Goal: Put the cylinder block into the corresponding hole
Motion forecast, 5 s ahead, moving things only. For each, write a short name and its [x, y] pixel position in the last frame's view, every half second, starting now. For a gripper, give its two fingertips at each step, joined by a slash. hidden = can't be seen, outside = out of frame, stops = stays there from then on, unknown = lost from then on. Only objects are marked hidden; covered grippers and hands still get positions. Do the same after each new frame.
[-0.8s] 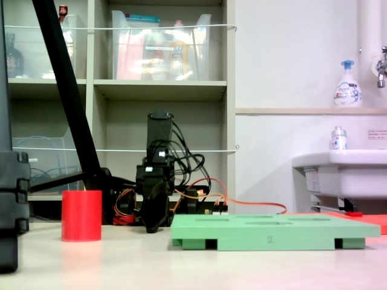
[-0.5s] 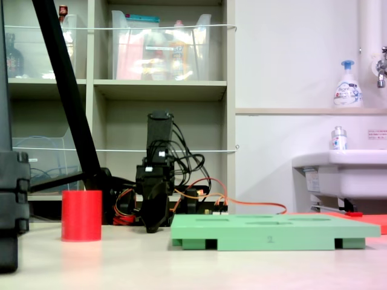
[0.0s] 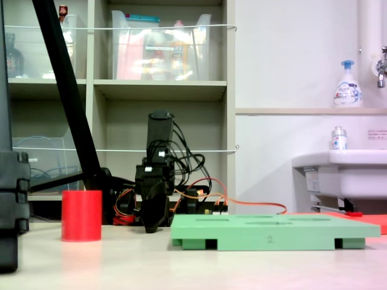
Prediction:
red cylinder block: [82, 216] [82, 216] [82, 216] [82, 216] [82, 216] [81, 216] [81, 217] [82, 217] [97, 185] [167, 153] [227, 153]
gripper: [159, 260]/[156, 245] [130, 240]/[144, 212] [115, 233]/[144, 192] [97, 235]/[128, 188] [83, 255]/[113, 207] [78, 264]/[109, 216] [79, 257]/[102, 221] [79, 255]/[101, 221] [84, 234]/[107, 199] [160, 182]/[188, 147] [231, 182]/[253, 150]

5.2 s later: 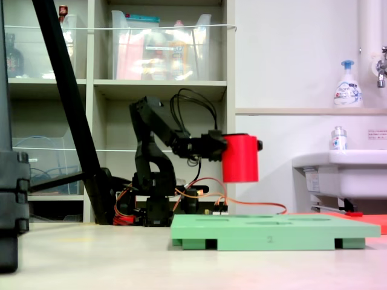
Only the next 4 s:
red cylinder block: [240, 158] [237, 179] [247, 190] [256, 198] [258, 206] [255, 211] stops
gripper: [232, 195]/[254, 163] [226, 212]/[250, 182] [233, 227]/[260, 198] [242, 233]/[269, 204] [242, 245]/[272, 213] [228, 242]/[263, 199] [231, 179]/[245, 151] [172, 228]/[175, 200] [160, 259]/[160, 244]

